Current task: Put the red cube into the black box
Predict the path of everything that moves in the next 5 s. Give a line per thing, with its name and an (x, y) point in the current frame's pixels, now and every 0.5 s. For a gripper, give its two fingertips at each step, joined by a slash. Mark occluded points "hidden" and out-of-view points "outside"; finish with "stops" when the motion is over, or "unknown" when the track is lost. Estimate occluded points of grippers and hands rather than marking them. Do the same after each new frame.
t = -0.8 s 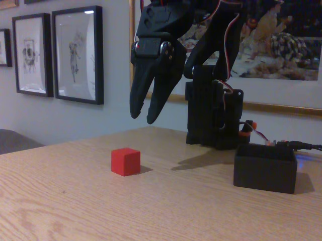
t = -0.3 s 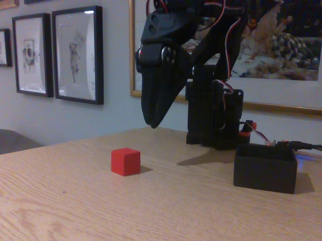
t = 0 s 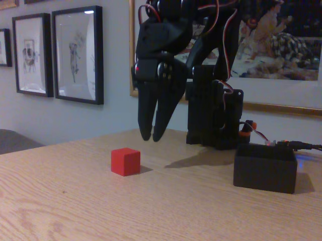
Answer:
red cube: (126, 162) (126, 162) (126, 162) (126, 162) (128, 161) (134, 135) (184, 111) (249, 118) (271, 145) (271, 166) (270, 172)
black robot gripper: (146, 140)/(155, 141) (120, 135)/(144, 139) (109, 148)/(137, 148) (104, 160)/(134, 156) (113, 164)/(138, 158) (126, 140)/(145, 134) (184, 116)/(189, 110) (256, 126)/(244, 117) (279, 138)/(261, 127) (265, 135)/(254, 129) (214, 124)/(212, 122)

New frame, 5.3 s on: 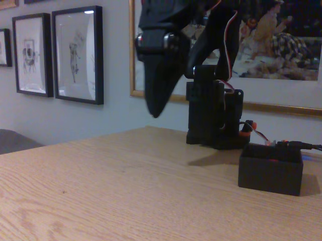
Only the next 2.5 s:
black robot gripper: (155, 117)/(156, 116) (144, 122)/(146, 122) (138, 126)/(140, 125) (139, 129)/(141, 129) stops

